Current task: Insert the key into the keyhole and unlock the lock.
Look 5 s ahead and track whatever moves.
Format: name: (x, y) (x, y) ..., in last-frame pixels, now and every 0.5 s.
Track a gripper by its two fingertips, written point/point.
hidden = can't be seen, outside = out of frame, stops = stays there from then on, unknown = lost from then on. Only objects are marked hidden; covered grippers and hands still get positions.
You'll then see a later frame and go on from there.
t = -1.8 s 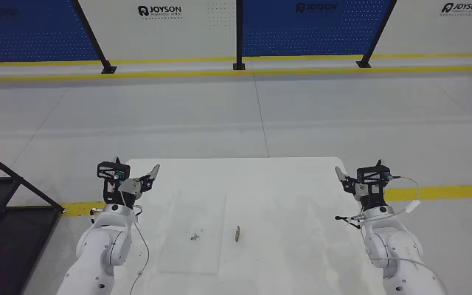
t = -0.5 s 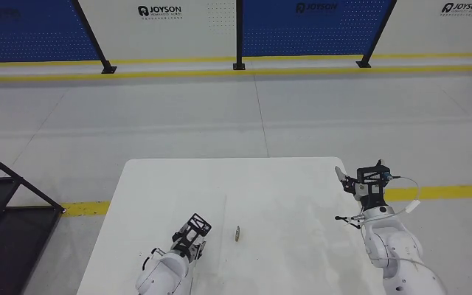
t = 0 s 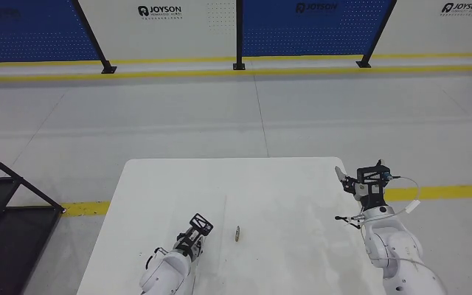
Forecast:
small metal key: hidden hidden hidden (185, 216) (179, 212) (175, 209) (175, 209) (175, 209) (175, 209) (175, 208) (184, 209)
brass padlock: (237, 234) (237, 234) (237, 234) (237, 234) (237, 234) (237, 234) (237, 234) (237, 234) (238, 233) (242, 226) (252, 214)
robot's left gripper: (191, 229)/(203, 240) (196, 234)/(198, 235) (195, 232)/(196, 233) (192, 220)/(192, 221) (178, 210)/(178, 210) (172, 208)/(172, 208) (172, 208)/(172, 208) (172, 208)/(172, 208) (172, 208)/(172, 208) (172, 208)/(172, 208) (181, 207)/(181, 208)
robot's right gripper: (331, 169)/(378, 162) (331, 169)/(378, 163) (331, 169)/(378, 163) (331, 169)/(378, 162) (311, 187)/(354, 172) (252, 261)/(280, 228) (225, 255)/(256, 228) (227, 242)/(246, 228) (230, 236)/(241, 228) (234, 230)/(234, 230) (249, 205)/(250, 205)

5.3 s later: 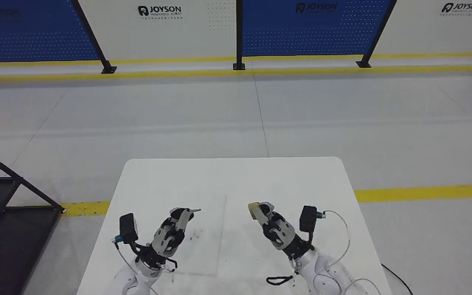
small metal key: (195, 211) (197, 209) (210, 210) (224, 210) (229, 211) (233, 211) (234, 210) (237, 209) stops
brass padlock: (260, 210) (259, 209) (252, 210) (250, 215) (251, 212) (252, 209) (253, 208) stops
robot's left gripper: (189, 209)/(189, 210) (191, 209)/(192, 209) (202, 209)/(202, 209) (218, 207)/(218, 207) (223, 208)/(222, 209) (227, 208)/(227, 208) (228, 208)/(228, 208) (230, 206)/(229, 206) (232, 204)/(231, 205) (233, 204)/(233, 205) (236, 202)/(233, 209)
robot's right gripper: (253, 208)/(253, 207) (252, 207)/(253, 206) (249, 205)/(249, 204) (245, 212)/(245, 211) (247, 206)/(247, 206) (245, 206)/(245, 205) (247, 204)/(247, 203) stops

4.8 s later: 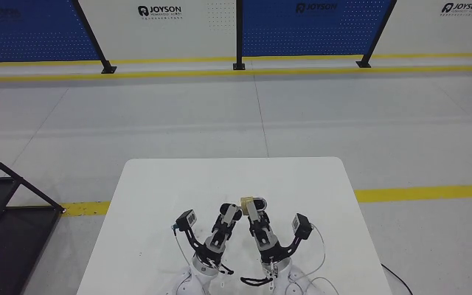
robot's left gripper: (235, 205)/(234, 205) (234, 201)/(230, 213) (232, 205)/(231, 214) (233, 207)/(233, 211) (235, 208)/(235, 209) (236, 210)/(236, 211) (238, 213)/(238, 213) (240, 217)/(240, 217) (240, 216)/(241, 217) (228, 209)/(236, 229) (236, 212)/(236, 221)

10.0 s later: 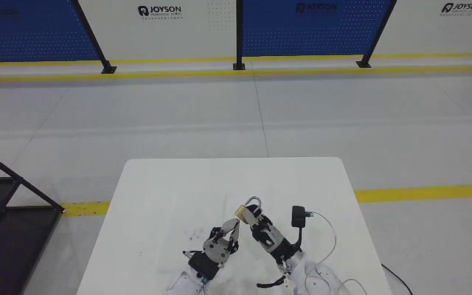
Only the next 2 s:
small metal key: (240, 218) (242, 214) (212, 241) hidden (211, 240)
brass padlock: (247, 210) (249, 206) (214, 232) (208, 231) (214, 231)
robot's left gripper: (240, 221)/(240, 221) (209, 210)/(235, 236) (152, 214)/(174, 237) stops
robot's right gripper: (242, 210)/(242, 210) (244, 205)/(245, 204) (208, 233)/(209, 232) (194, 240)/(209, 230) (207, 230)/(240, 207)

